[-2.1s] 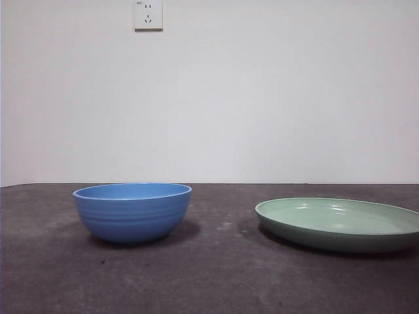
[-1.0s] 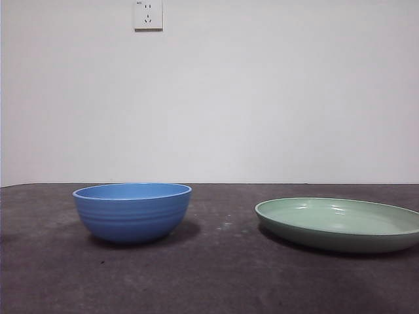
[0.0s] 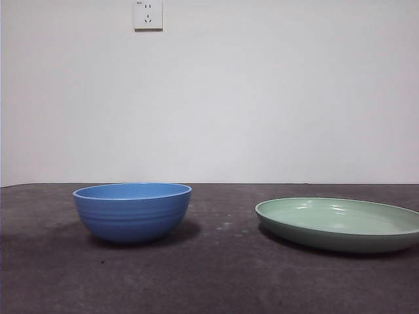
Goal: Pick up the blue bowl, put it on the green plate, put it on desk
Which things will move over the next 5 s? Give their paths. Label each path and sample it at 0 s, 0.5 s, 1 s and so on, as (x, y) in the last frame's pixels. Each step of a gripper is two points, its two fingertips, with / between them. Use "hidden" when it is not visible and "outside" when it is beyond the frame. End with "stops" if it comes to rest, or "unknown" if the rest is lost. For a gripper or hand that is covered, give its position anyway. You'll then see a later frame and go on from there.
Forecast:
blue bowl: (132, 211) (132, 211) (132, 211) (132, 211) (132, 211) (132, 211) (132, 207) (188, 125) (289, 125) (329, 189) (330, 194)
left gripper: outside outside (0, 44)/(20, 7) (10, 66)/(50, 31) (64, 117)/(106, 103) (72, 200)/(114, 196) (92, 202)/(101, 200) (144, 120)/(151, 118) (240, 126)/(248, 123) (278, 187)/(286, 184) (280, 191)/(287, 188)

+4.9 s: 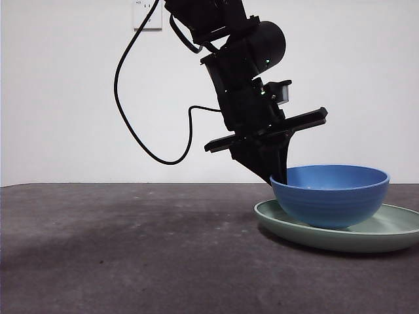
blue bowl: (330, 194) (331, 198) (332, 205) (333, 206) (333, 206) (333, 206) (333, 206) (333, 206) (333, 206) (333, 206) (330, 203)
left gripper: (280, 191)/(287, 188) (279, 192)/(292, 189) (277, 194)/(299, 190) (247, 80)/(272, 69) outside (123, 47)/(143, 10) (121, 60)/(140, 20) stops
right gripper: outside outside outside outside outside outside outside outside (406, 164)/(418, 178) (396, 197)/(418, 211) (394, 208)/(413, 217)

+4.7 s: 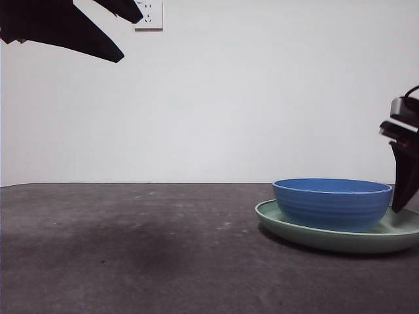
blue bowl: (333, 206) (327, 202) (321, 195) (288, 148) (234, 150) (199, 181) (196, 206) stops
green plate: (343, 225) (339, 220) (334, 213) (299, 168) (244, 171) (208, 203) (206, 227) stops
right gripper: (395, 211)/(418, 223) (394, 205)/(409, 213) (392, 197)/(398, 201) (359, 158)/(364, 161) (308, 161)/(313, 164) (277, 191)/(282, 195) (275, 216)/(279, 219) (270, 204)/(287, 214) (290, 133)/(311, 145) (339, 61)/(359, 80) (387, 5)/(405, 33)

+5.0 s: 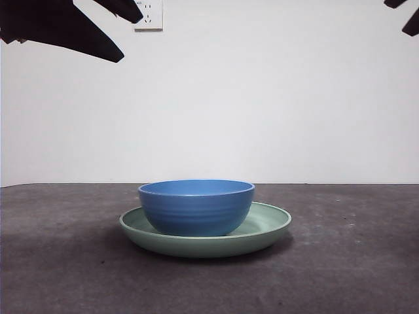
left gripper: (121, 60)/(140, 20) (120, 60)/(139, 21) (125, 49)/(133, 35) (127, 45)/(131, 38) (127, 44)/(131, 38) outside outside outside outside outside outside
right gripper: (388, 5)/(406, 33) (390, 18)/(408, 44) (394, 24)/(401, 34) (394, 24)/(397, 30) stops

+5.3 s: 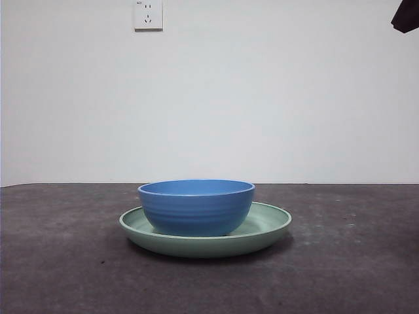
right gripper: (393, 24)/(397, 30) (403, 1)/(407, 7) outside outside outside outside outside outside outside outside outside

